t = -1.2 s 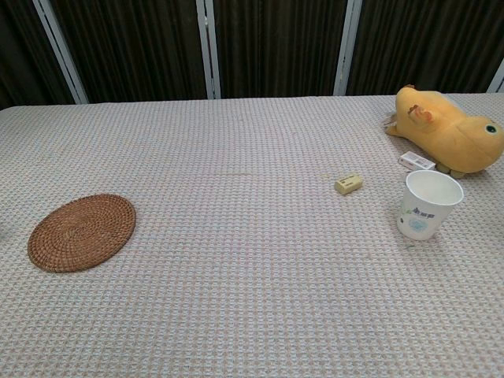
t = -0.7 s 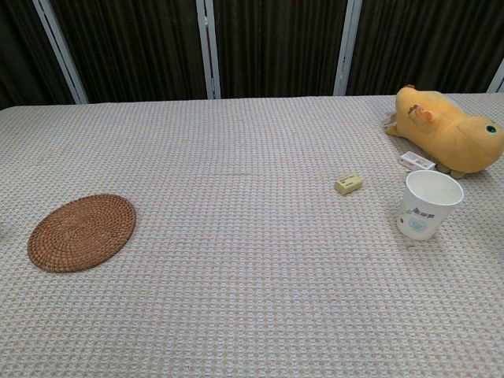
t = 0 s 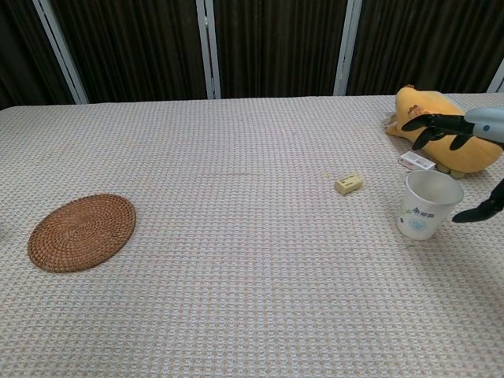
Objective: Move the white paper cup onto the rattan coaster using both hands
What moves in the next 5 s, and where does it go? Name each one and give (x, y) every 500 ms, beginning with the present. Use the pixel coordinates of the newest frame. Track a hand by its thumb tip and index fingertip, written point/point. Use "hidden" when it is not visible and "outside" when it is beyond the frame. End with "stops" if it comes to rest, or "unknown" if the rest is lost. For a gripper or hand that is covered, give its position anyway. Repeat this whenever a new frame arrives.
white paper cup: (428, 204) (429, 204) (396, 195) (316, 188) (266, 200) (255, 202) (254, 202) (254, 202) (254, 202) (253, 200) (218, 180)
left hand: outside outside outside outside outside outside outside (169, 209)/(226, 132) (225, 217)/(268, 156) (246, 213)/(277, 165) (211, 189)/(234, 148)
right hand: (454, 220)/(402, 128) (432, 220)/(394, 157) (384, 199)/(358, 164) (304, 195)/(277, 160) (270, 203)/(229, 147) (364, 193)/(304, 95) (480, 187)/(425, 74) outside outside outside outside

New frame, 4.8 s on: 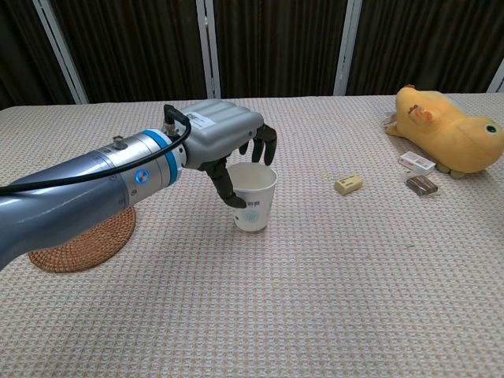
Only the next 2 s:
white paper cup: (251, 195) (167, 158) (83, 178) (71, 194) (72, 196)
left hand: (245, 205)/(268, 164) (160, 166)/(183, 125) (75, 185)/(99, 146) (54, 203)/(98, 127) outside

